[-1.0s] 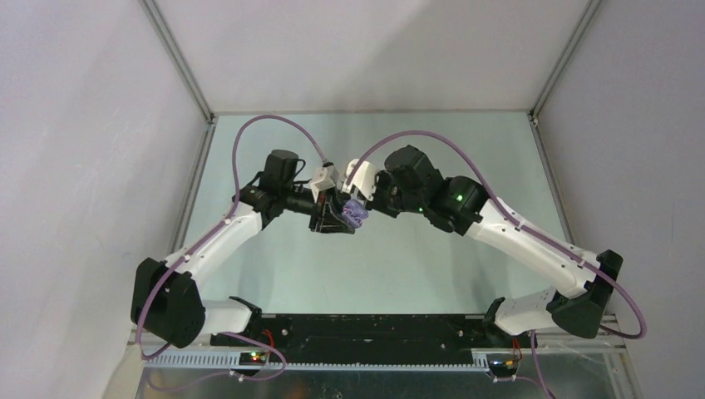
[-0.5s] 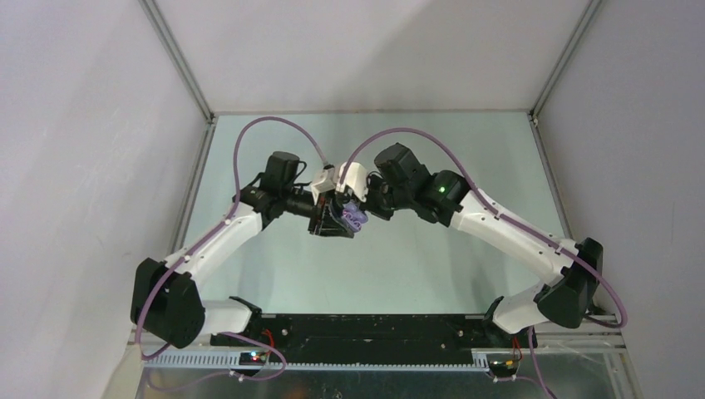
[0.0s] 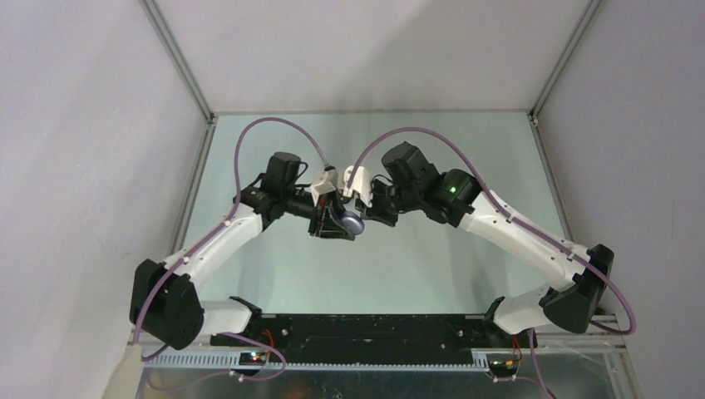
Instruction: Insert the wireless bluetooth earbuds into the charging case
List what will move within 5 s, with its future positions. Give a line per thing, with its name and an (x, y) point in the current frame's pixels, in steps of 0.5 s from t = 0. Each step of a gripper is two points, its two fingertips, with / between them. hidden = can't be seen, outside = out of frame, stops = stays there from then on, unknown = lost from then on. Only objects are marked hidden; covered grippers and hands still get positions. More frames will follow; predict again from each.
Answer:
purple charging case: (351, 223) (354, 213) (355, 212) (355, 212) (355, 213) (367, 196) (388, 190) (400, 199) (403, 200) (404, 195) (404, 194)
robot's left gripper: (357, 229)/(355, 236) (362, 216)/(361, 223) (365, 217)/(364, 225) (365, 219)/(364, 226) (365, 220)/(364, 227) (363, 211)/(361, 237) (306, 165)/(319, 193) (294, 180)/(309, 208) (295, 182)/(310, 210) (296, 183)/(310, 211) (275, 173)/(296, 195)
robot's right gripper: (361, 217)/(361, 217) (369, 217)/(370, 198) (360, 223)/(361, 205) (360, 219)/(360, 209) (360, 220)/(360, 211) (368, 215)/(368, 207) (390, 189)/(391, 183) (406, 203)/(406, 197) (408, 206)/(408, 198) (407, 201)/(407, 184) (421, 177)/(433, 149)

